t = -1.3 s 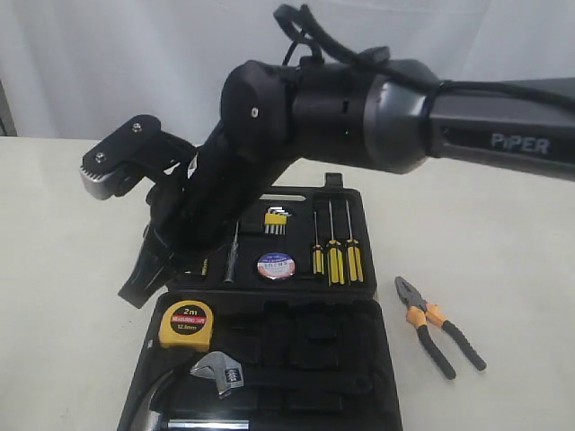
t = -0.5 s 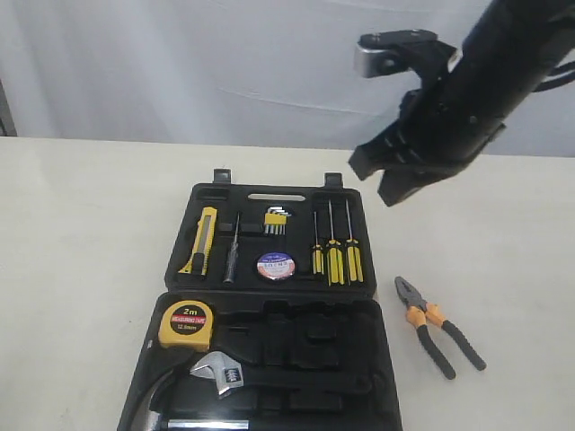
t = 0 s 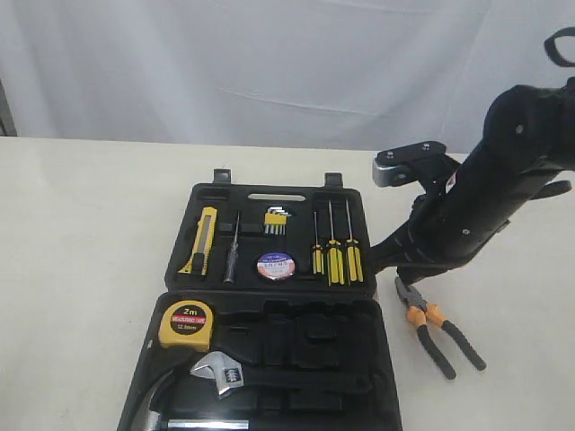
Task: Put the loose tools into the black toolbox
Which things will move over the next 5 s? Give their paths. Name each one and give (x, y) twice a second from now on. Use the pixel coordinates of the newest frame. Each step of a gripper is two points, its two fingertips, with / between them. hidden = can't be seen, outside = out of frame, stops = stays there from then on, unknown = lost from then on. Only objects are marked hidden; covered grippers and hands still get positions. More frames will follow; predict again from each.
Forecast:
robot's right gripper: (406, 273)/(406, 273) (408, 267)/(408, 267) (404, 248)/(404, 248) (411, 265)/(411, 265) (429, 274)/(429, 274) (404, 287)/(442, 273) (386, 292)/(421, 281) (408, 301)/(439, 294) (412, 301)/(442, 293) (403, 298)/(433, 291) (400, 309)/(430, 302)

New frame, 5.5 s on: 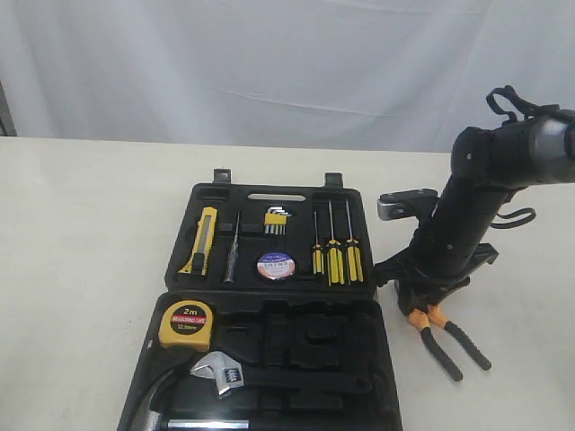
orange and black pliers: (438, 327) (437, 315) (452, 292) (442, 288) (389, 298) (337, 309) (295, 318) (294, 326) (293, 331) stops
robot's right gripper: (404, 308)/(426, 303) (405, 297)/(428, 293) (419, 269)/(447, 269) (397, 263)/(422, 260) (292, 286)/(299, 262) (258, 319)/(263, 292) (261, 332)/(264, 306) (256, 341)/(260, 315) (261, 346)/(266, 306) (268, 316)/(272, 308) (257, 290)/(257, 290)

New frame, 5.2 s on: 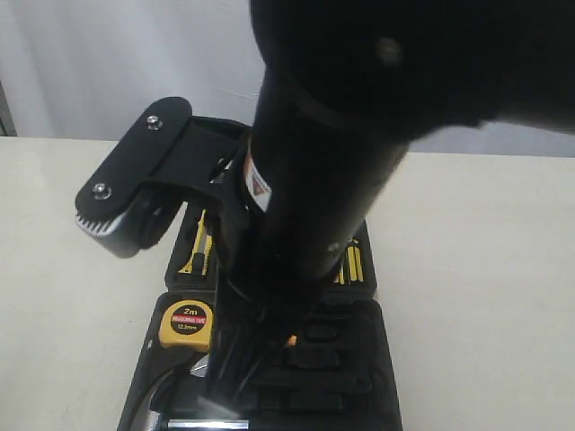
black toolbox: (267, 314) (267, 314) (267, 314) (267, 314) (267, 314) (267, 314) (266, 312) (266, 314) (274, 321) (270, 330) (271, 287)
robot's right gripper: (252, 302)/(252, 302) outside outside outside outside outside outside outside outside (251, 388)/(251, 365) (275, 204)/(276, 190)

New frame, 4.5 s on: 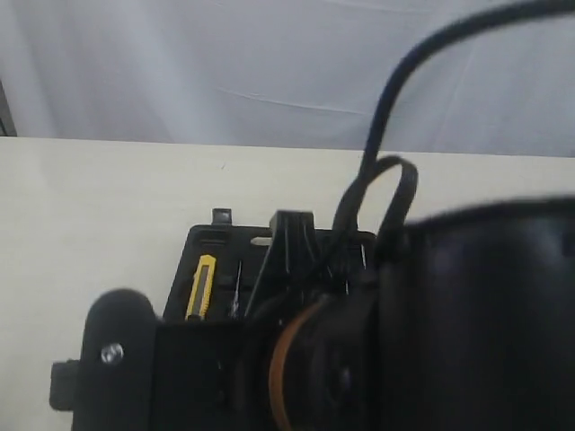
black toolbox: (270, 330) (271, 287) (272, 243) (273, 221) (273, 234) (273, 246) (273, 251) stops
robot's right gripper: (251, 388)/(251, 365) (275, 204)/(276, 190) (261, 153)/(263, 140) (287, 160)/(291, 147) (283, 163)/(296, 122) (284, 140)/(301, 100) (345, 109)/(372, 93) (472, 142)/(499, 133) (523, 315)/(523, 315) (553, 263)/(554, 263) outside

